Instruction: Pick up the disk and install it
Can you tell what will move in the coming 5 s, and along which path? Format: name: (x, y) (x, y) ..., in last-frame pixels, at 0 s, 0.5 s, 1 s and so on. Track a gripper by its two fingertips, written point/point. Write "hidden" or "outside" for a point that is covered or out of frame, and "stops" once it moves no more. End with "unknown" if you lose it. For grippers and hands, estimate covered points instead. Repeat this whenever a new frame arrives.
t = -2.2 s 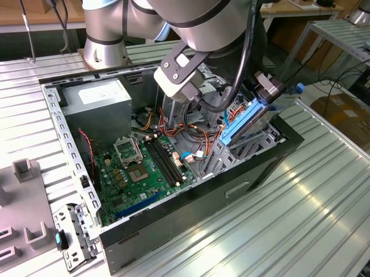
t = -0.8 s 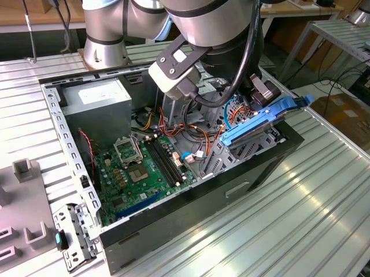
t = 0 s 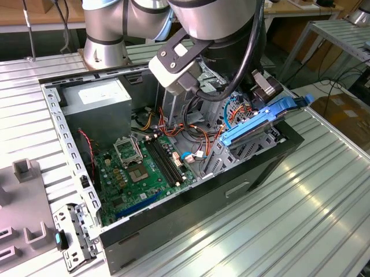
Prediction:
gripper: (244, 86)/(258, 100) (241, 77)/(263, 98) (236, 65)/(270, 96) (234, 59)/(271, 94) (234, 60)/(271, 95) (242, 65)/(279, 104) (247, 71)/(284, 110) (248, 72)/(284, 111) (249, 74)/(284, 112) (252, 77)/(288, 116) (257, 82)/(293, 121)

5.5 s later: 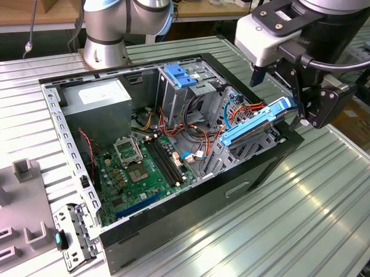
gripper: (260, 84)/(295, 122) (262, 84)/(297, 122) (264, 84)/(299, 121) (266, 84)/(299, 121) (268, 84)/(301, 121) (267, 88)/(299, 124) (265, 89)/(295, 125) (265, 93)/(291, 123) (265, 93)/(291, 123) (262, 95)/(287, 126) (263, 96)/(288, 126)

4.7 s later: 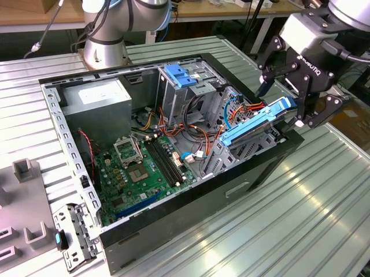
hard disk in blue caddy: (264, 122) (264, 122) (264, 122) (264, 122) (264, 122) (264, 122) (262, 120) (262, 118) stops
gripper: (263, 95)/(288, 126) (263, 96)/(288, 126) (264, 95)/(289, 125) (263, 96)/(287, 125) (263, 96)/(287, 125) (264, 101)/(282, 123) (267, 106)/(277, 119) (268, 106)/(277, 118) (268, 104)/(278, 116) (268, 104)/(277, 116) (268, 99)/(277, 111)

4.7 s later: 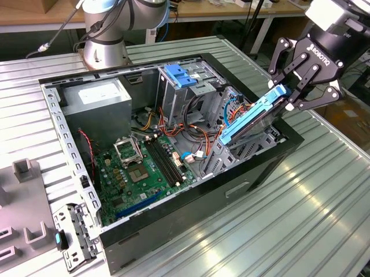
hard disk in blue caddy: (261, 115) (261, 115) (261, 115) (261, 115) (260, 114) (260, 114) (260, 113) (260, 112) (263, 109) stops
gripper: (268, 102)/(277, 114) (268, 99)/(277, 111) (267, 99)/(277, 111) (267, 100)/(277, 111) (266, 98)/(275, 109) (264, 97)/(273, 108) (263, 95)/(272, 107) (263, 95)/(272, 107) (265, 92)/(274, 103) (267, 87)/(276, 98) (268, 87)/(277, 98)

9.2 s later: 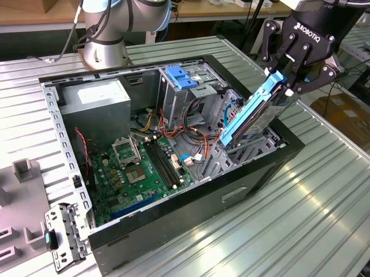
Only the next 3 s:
hard disk in blue caddy: (261, 110) (261, 109) (260, 108) (259, 107) (259, 106) (262, 103) (264, 100)
gripper: (266, 90)/(277, 100) (266, 89)/(277, 100) (265, 86)/(276, 96) (263, 85)/(274, 95) (265, 84)/(275, 94) (268, 80)/(279, 91) (272, 78)/(283, 88)

